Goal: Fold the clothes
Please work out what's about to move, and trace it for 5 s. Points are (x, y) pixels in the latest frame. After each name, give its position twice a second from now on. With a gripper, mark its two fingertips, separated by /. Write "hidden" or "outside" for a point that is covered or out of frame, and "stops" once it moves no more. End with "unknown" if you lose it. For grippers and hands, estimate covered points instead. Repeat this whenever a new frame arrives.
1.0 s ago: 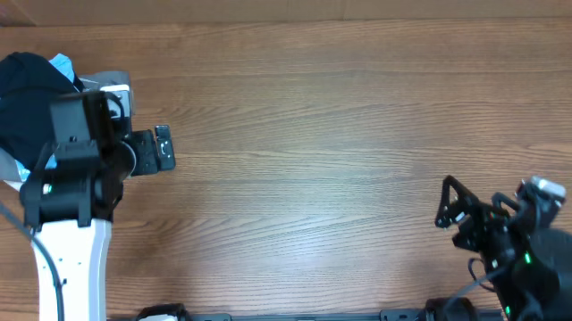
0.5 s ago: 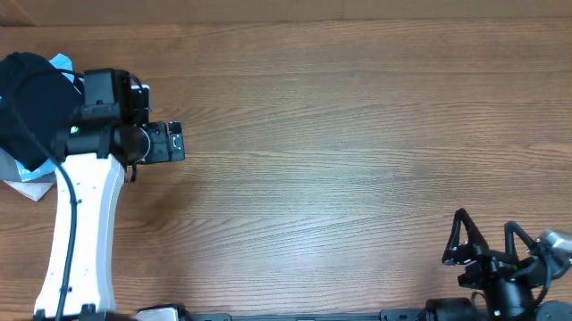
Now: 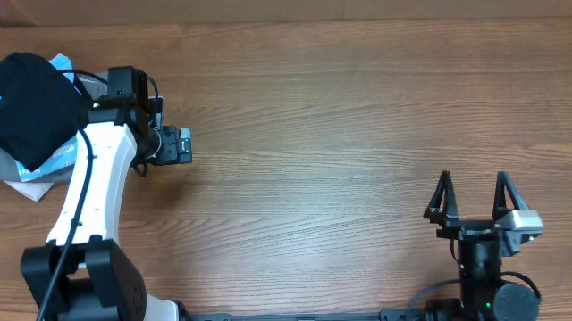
robot's left gripper: (142, 161)/(187, 155) (145, 165)/(189, 159) (145, 165)/(189, 159) (145, 164)/(189, 159) (140, 128)/(186, 123) (144, 168)/(191, 166) (153, 188)/(200, 188) stops
robot's right gripper: (444, 171)/(499, 171) (418, 180)/(467, 181) stops

